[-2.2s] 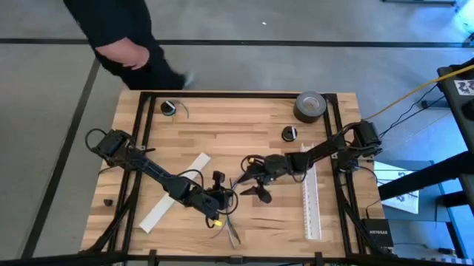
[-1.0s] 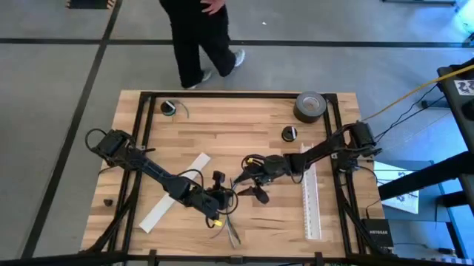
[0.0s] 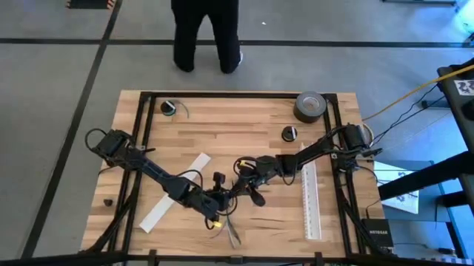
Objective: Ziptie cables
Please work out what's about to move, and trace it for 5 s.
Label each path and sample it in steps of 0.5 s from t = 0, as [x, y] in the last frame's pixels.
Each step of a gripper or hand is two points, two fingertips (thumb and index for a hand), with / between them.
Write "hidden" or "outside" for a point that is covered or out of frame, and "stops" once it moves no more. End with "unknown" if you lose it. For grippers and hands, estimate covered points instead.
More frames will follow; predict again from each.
grey and green cable bundle: [229, 208] [230, 205] [230, 203] [230, 199] [230, 198] [230, 200] [230, 204] [229, 206] [228, 208] [228, 206] [228, 204]
black zip tie: [230, 191] [230, 191] [233, 189] [235, 184] [235, 180] [229, 180] [221, 174] [226, 175] [231, 176] [232, 180] [233, 184]
right gripper: [227, 193]/[231, 197] [230, 191]/[232, 194] [235, 180]/[236, 183] [245, 167]/[247, 170] [249, 168]/[251, 173] [247, 173]/[249, 183] [242, 180]/[243, 190] [239, 183]/[240, 192] [236, 186]/[238, 194] [235, 187]/[236, 195] [234, 189]/[235, 195]

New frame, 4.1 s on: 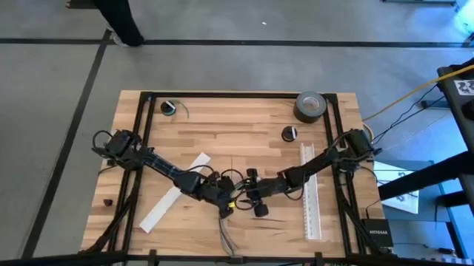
grey and green cable bundle: [228, 208] [228, 206] [228, 203] [228, 201] stops
black zip tie: [232, 176] [233, 181] [233, 185] [234, 190] [233, 192] [232, 193] [231, 195] stops
left gripper: [233, 186]/[230, 184] [234, 188]/[231, 185] [235, 189]/[232, 186] [236, 190]/[232, 186] [234, 191]/[230, 187] [233, 193]/[228, 187] [232, 194]/[226, 188] [231, 199]/[224, 192] [228, 202]/[221, 195] [227, 197]/[222, 191] [226, 193]/[222, 188]
right gripper: [236, 186]/[237, 194] [234, 188]/[236, 195] [233, 189]/[234, 195] [232, 191]/[233, 196] [231, 194]/[231, 198] [229, 196]/[230, 200] [228, 198]/[228, 202] [227, 198]/[227, 202] [224, 198]/[225, 202] [222, 197]/[222, 200] [220, 195]/[221, 199]

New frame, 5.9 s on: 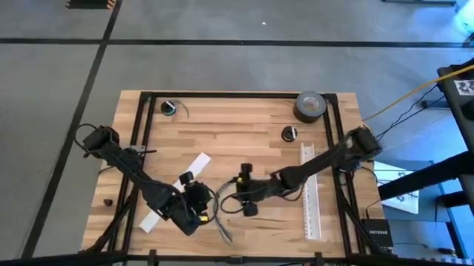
white slotted cable duct: [310, 191] [310, 191] [312, 190] [314, 189] [309, 184] [281, 163] [263, 156] [258, 158] stops
left gripper: [210, 194]/[207, 191] [216, 194]/[210, 186] [213, 195]/[207, 185] [210, 196]/[203, 185] [208, 197]/[200, 184] [208, 197]/[200, 184] [208, 197]/[200, 184] [209, 197]/[200, 184] [204, 203]/[194, 188] [199, 205]/[188, 191] [195, 206]/[182, 194]
right gripper: [233, 194]/[233, 197] [258, 178]/[259, 186] [271, 177]/[273, 186] [283, 176]/[287, 187] [291, 174]/[295, 184] [278, 164]/[278, 172] [256, 154]/[256, 163] [251, 156]/[251, 165] [235, 170]/[238, 181] [225, 178]/[230, 190] [218, 185]/[224, 195]

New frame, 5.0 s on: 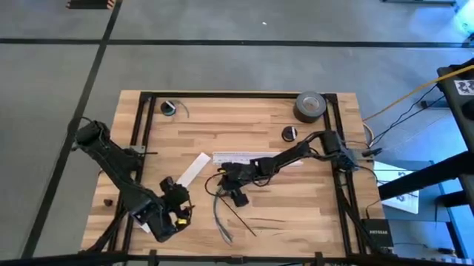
grey and green cable bundle: [226, 199] [223, 201] [228, 186] [236, 168] [241, 158] [243, 159] [245, 160] [247, 157] [247, 161] stops
black zip tie: [236, 214] [237, 212] [240, 204] [243, 191] [247, 180] [252, 173] [258, 164] [267, 160] [265, 162] stops
left gripper: [195, 206]/[182, 194] [199, 205]/[187, 192] [210, 193]/[198, 181] [221, 178]/[211, 167] [225, 169]/[217, 159] [225, 172]/[218, 160] [227, 174]/[219, 162] [227, 177]/[220, 163] stops
right gripper: [218, 185]/[224, 195] [218, 191]/[221, 194] [226, 178]/[228, 181] [234, 161]/[236, 165] [241, 152]/[242, 155] [244, 155]/[245, 158] [245, 156]/[247, 160] [250, 154]/[251, 157] [247, 157]/[249, 160] [252, 156]/[254, 160] [263, 154]/[264, 158]

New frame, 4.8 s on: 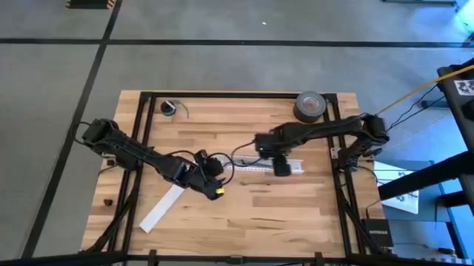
black zip tie: [265, 164] [266, 165] [267, 163] [267, 161] [267, 160] [267, 157] stops
left gripper: [226, 178]/[220, 163] [226, 179]/[220, 164] [226, 179]/[220, 164] [226, 179]/[220, 164] [226, 179]/[220, 164] [226, 179]/[220, 164] [226, 179]/[221, 164] [233, 178]/[227, 164] [230, 169]/[226, 158] [228, 163]/[224, 154] [226, 161]/[222, 153]
right gripper: [259, 152]/[261, 157] [268, 157]/[270, 160] [271, 156]/[272, 159] [272, 153]/[273, 157] [271, 154]/[273, 157] [271, 150]/[273, 154] [278, 149]/[280, 152] [285, 145]/[286, 150] [284, 150]/[284, 155] stops

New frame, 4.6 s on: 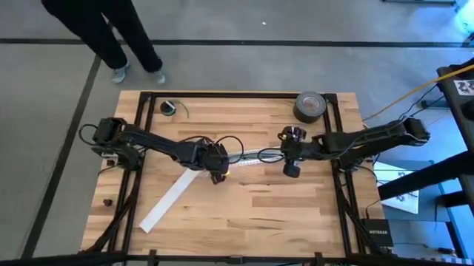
black zip tie: [267, 154] [266, 154] [265, 154] [265, 158] [264, 162] [264, 166] stops
white slotted cable duct: [255, 157] [254, 156] [254, 156] [255, 159] [256, 163] [256, 166] stops
left gripper: [227, 162]/[224, 153] [225, 161]/[222, 153] [223, 160]/[220, 153] [224, 161]/[221, 154] [226, 161]/[223, 154] [222, 162]/[219, 155] [201, 164]/[196, 155] [195, 173]/[187, 162] [194, 176]/[185, 166] stops
right gripper: [283, 151]/[284, 156] [283, 151]/[284, 156] [283, 151]/[284, 156] [278, 154]/[279, 158] [272, 157]/[272, 161] [267, 156]/[268, 161] [271, 147]/[271, 151] stops
hand on the right: outside outside [134, 20]/[137, 25] [114, 45]/[118, 51] [89, 77]/[94, 82] [68, 110]/[74, 115] [58, 142]/[65, 147] [49, 154]/[61, 156] [82, 165]/[92, 163] [90, 179]/[100, 176] [82, 194]/[93, 193]

